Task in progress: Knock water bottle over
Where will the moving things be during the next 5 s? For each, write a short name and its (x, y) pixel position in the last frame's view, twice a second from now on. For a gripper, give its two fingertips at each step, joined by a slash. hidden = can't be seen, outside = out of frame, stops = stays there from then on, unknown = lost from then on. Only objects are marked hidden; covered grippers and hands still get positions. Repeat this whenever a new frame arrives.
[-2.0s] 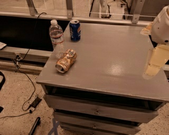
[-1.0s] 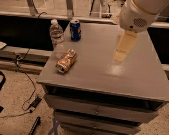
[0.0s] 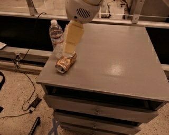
robot gripper with yellow fingers: (67, 55)/(71, 16) (64, 58)/(72, 19) (63, 62)/(72, 19) (64, 62)/(73, 18) (61, 58)/(73, 17) (59, 51)/(74, 16) (57, 46)/(75, 16) (53, 44)/(74, 16) (51, 44)/(72, 18) (47, 45)/(66, 20) (45, 47)/(64, 23)

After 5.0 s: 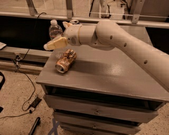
clear plastic water bottle: (57, 40) (57, 40) (58, 39) (59, 33) (58, 23) (51, 14) (46, 10) (61, 13) (68, 17) (85, 27) (94, 35)
robot gripper with yellow fingers: (45, 47)/(64, 23) (48, 44)/(59, 30) (51, 41)/(58, 33) (52, 35)/(59, 28) (50, 26)/(57, 18) (43, 17)/(50, 7) (38, 13)/(45, 3) (53, 19)/(59, 9) (62, 22)/(67, 12) (78, 32)/(83, 23) (87, 39)/(91, 30)

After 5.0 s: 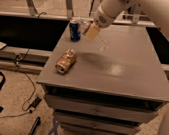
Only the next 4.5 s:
clear plastic water bottle: (94, 35) (97, 44) (98, 49) (99, 50) (100, 50) (105, 48) (105, 49) (104, 50) (104, 49) (106, 49)
robot gripper with yellow fingers: (87, 39)/(91, 30) (91, 48)/(94, 39) (93, 53)/(96, 43) (94, 55)/(97, 45) (95, 55)/(98, 45) (91, 58)/(100, 37) (90, 59)/(101, 35) (95, 57)/(105, 33) (105, 55)/(112, 31) (115, 57)/(124, 34)

